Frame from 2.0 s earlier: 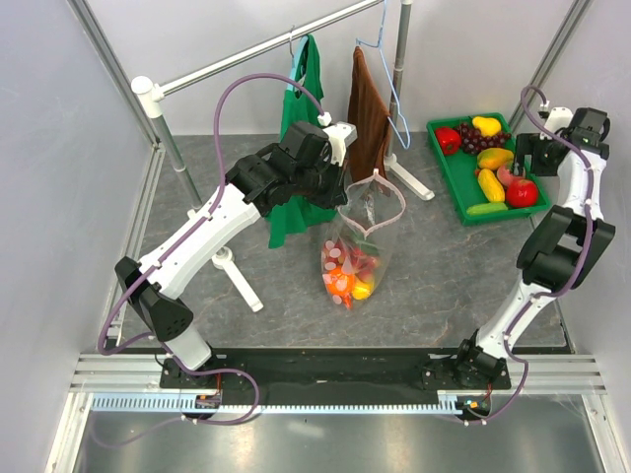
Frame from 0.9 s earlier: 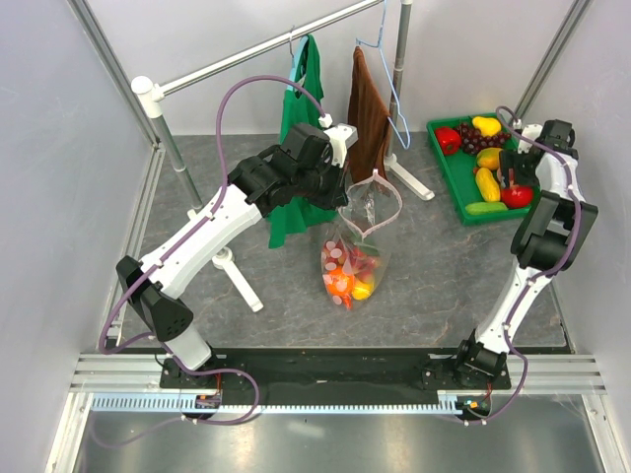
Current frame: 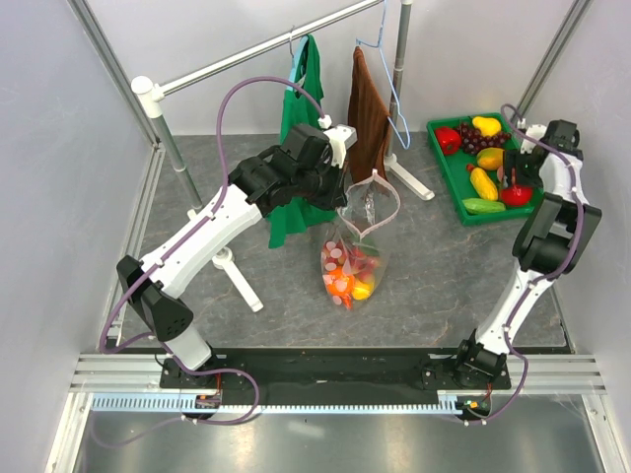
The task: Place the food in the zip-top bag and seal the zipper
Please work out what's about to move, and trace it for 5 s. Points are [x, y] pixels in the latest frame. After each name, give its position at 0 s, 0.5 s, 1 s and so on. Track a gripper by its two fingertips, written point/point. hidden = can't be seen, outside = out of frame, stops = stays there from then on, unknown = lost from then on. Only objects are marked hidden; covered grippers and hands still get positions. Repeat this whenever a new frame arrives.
red apple: [516, 193] [488, 139] [421, 185] [389, 210] [373, 236] [373, 258] stops
green cucumber: [484, 206] [484, 206] [484, 206] hidden hidden [484, 206] [484, 206] [484, 206] [485, 204] [497, 189] [460, 174]
robot's left gripper: [346, 202]/[346, 202] [345, 203]/[345, 203] [347, 208]/[347, 208] [353, 214]/[353, 214] stops
robot's right gripper: [505, 186]/[529, 185] [475, 130]/[497, 124] [415, 186]/[428, 172] [367, 204]/[380, 186] [372, 202]/[395, 182] [469, 206]/[493, 203] [484, 202]/[503, 186] [472, 213]/[477, 192] [474, 213]/[476, 200] [480, 181]/[487, 170] [482, 166]/[493, 161]

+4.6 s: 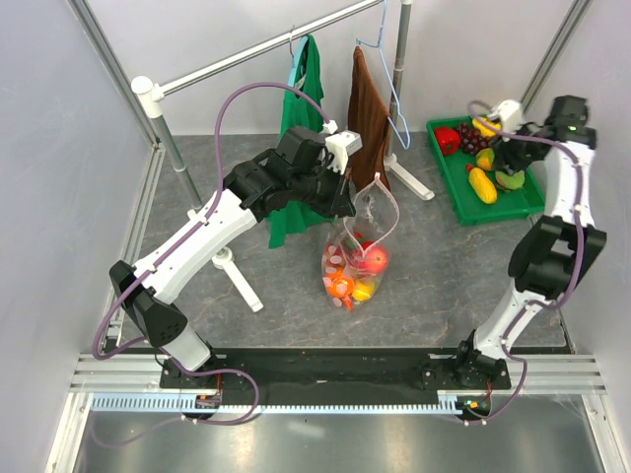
green cucumber: [509, 175] [440, 173] [377, 176] [362, 212] [344, 242] [342, 242] stops
long yellow squash: [482, 185] hidden hidden [482, 185] hidden [482, 185] [482, 185] [485, 187] [491, 186] [450, 171] [401, 155]
robot's right gripper: [495, 166]/[505, 156] [457, 168]/[467, 160] [372, 168]/[379, 160] [356, 206]/[369, 200] [382, 163]/[406, 154] [478, 179]/[508, 179] [477, 177]/[502, 171] [466, 188]/[489, 179] [475, 185]/[489, 180] [473, 147]/[485, 143] [404, 142]/[410, 131]

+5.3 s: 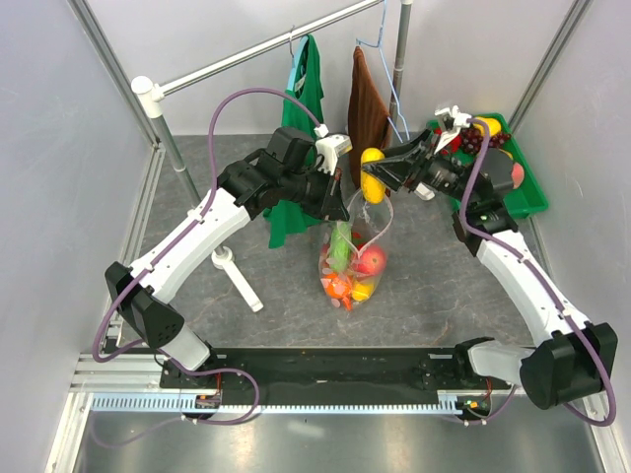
long yellow squash: [373, 175] [369, 203] [366, 235] stops
pink peach: [510, 175] [510, 175] [510, 175] [510, 175] [510, 175] [508, 176] [504, 178] [501, 176] [502, 162] [433, 177] [375, 185]
robot's right gripper: [365, 164]/[372, 154] [358, 179]/[371, 161] [452, 168]/[477, 157] [513, 168]/[542, 167] [491, 177]/[520, 168] [494, 178]/[523, 166] [488, 180]/[515, 169] [489, 184]/[511, 175] [492, 161]/[517, 152] [417, 185]/[431, 168] [357, 201]/[369, 180]

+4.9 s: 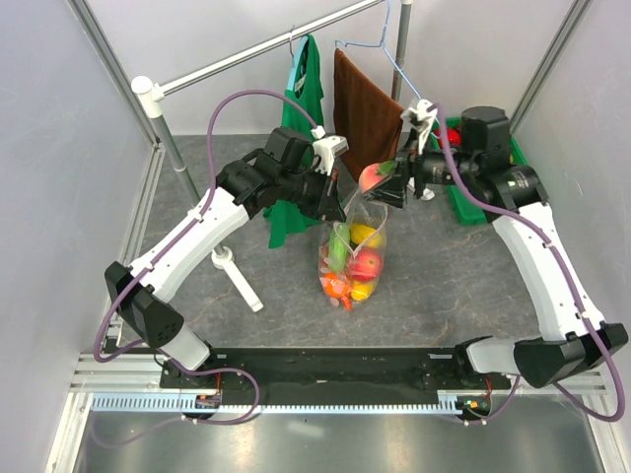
clear zip-top bag: [354, 245] [354, 245] [354, 245] [355, 248] [365, 253] [381, 279] [380, 277] [380, 277] [359, 277] [313, 279] [312, 273]
red apple: [366, 264] [366, 264] [366, 264] [364, 271] [358, 277] [372, 302] [372, 299] [373, 294] [346, 288] [291, 282] [288, 278]
green cucumber: [338, 247] [338, 247] [337, 248] [340, 248] [349, 247] [365, 270] [365, 269] [364, 269] [344, 265] [310, 263] [309, 258]
long yellow squash: [366, 236] [367, 236] [369, 238] [371, 245] [383, 257] [400, 282] [400, 280] [401, 280] [376, 289] [319, 301] [318, 296]
pink peach: [376, 179] [372, 204] [363, 222] [366, 229] [376, 236] [390, 258] [390, 255] [394, 256] [379, 266] [333, 280] [329, 275]
robot's left gripper: [345, 219]/[345, 219] [345, 217]/[345, 217] [345, 216]/[345, 216] [348, 216]/[348, 216] [378, 211]/[378, 211] [363, 236]/[372, 255] [340, 259]/[350, 296] [361, 266]/[362, 268] [336, 250]/[336, 250] [305, 245]/[305, 245] [294, 234]/[294, 234]
robot's right gripper: [366, 193]/[377, 172] [349, 215]/[363, 192] [369, 198]/[385, 184] [378, 211]/[379, 210] [381, 224]/[381, 224] [393, 246]/[393, 246] [401, 239]/[401, 239] [401, 238]/[401, 238] [405, 245]/[435, 222] [401, 290]/[418, 258] [383, 289]/[391, 265]

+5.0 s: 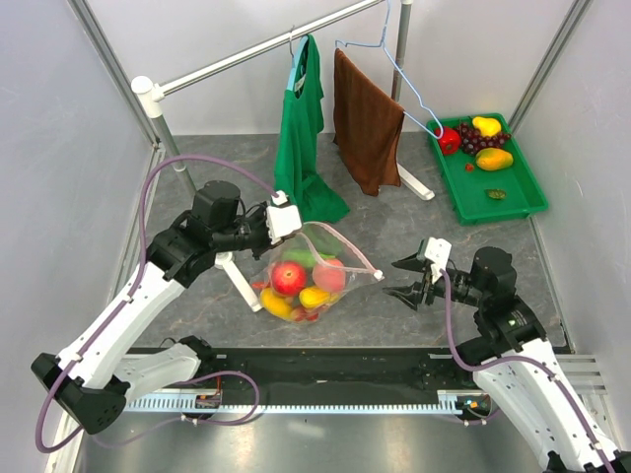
clear zip-top bag: [312, 273] [311, 272] [313, 270] [328, 269] [342, 274] stops
red apple: [288, 278] [288, 276] [291, 278] [307, 281] [322, 284] [322, 283] stops
green cucumber: [309, 258] [309, 257] [310, 258] [323, 260] [337, 262] [337, 262] stops
long yellow squash: [318, 296] [318, 295] [322, 294] [341, 294] [358, 296] [358, 295] [356, 292] [355, 289] stops
pink peach: [329, 275] [329, 274] [334, 272] [349, 270] [362, 270] [361, 270] [357, 268] [352, 264] [347, 266] stops
robot's left gripper: [294, 234]/[294, 234] [292, 231]/[292, 231] [291, 230]/[292, 232] [317, 183]/[324, 229] [376, 221]/[374, 266] [385, 233]/[380, 266] [380, 252]/[380, 252] [370, 248]/[370, 248] [371, 247]/[371, 247] [379, 224]/[377, 252] [386, 240]/[385, 248]
robot's right gripper: [383, 289]/[391, 265] [371, 285]/[375, 270] [368, 271]/[368, 271] [381, 253]/[381, 253] [386, 258]/[386, 258] [385, 258]/[385, 258] [384, 259]/[384, 257] [377, 268]/[385, 247] [375, 250]/[375, 250] stops

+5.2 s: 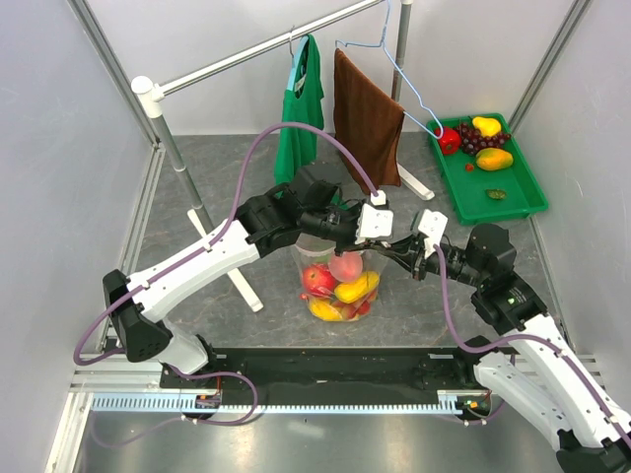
clear zip-top bag: [340, 275] [340, 276] [344, 268] [351, 270] [353, 277] [353, 274] [357, 248] [368, 212] [365, 256] [361, 276] [361, 279]
red apple: [319, 280] [323, 280] [322, 272] [329, 276] [333, 285] [331, 279] [332, 248] [347, 208] hidden [341, 272] [341, 272]
green cucumber: [342, 260] [345, 258] [344, 251] [351, 255] [356, 261] [356, 257] [358, 230] [369, 198] [373, 247] [368, 266] [367, 269]
long yellow squash: [357, 287] [361, 287] [360, 277] [367, 280] [372, 288] [369, 284] [368, 257] [385, 210] [384, 243] [380, 274] [380, 279]
pink peach: [346, 265] [348, 264] [344, 254] [351, 257] [354, 264] [352, 260] [354, 231] [366, 207] [369, 278] [365, 298] [365, 302]
robot's left gripper: [385, 244]/[384, 246] [360, 237]/[360, 240] [307, 228]/[307, 231] [283, 227]/[283, 230] [315, 214]/[316, 245] [342, 241]/[342, 248] [353, 207]/[353, 207] [362, 190]/[362, 190] [360, 287]/[361, 300] [364, 211]/[373, 252] unknown
robot's right gripper: [378, 249]/[378, 249] [382, 249]/[382, 249] [389, 247]/[389, 247] [399, 247]/[399, 247] [396, 252]/[396, 252] [397, 254]/[397, 254] [396, 233]/[426, 206] [414, 191]/[451, 175] [419, 204]/[457, 194] [404, 227]/[437, 213] unknown

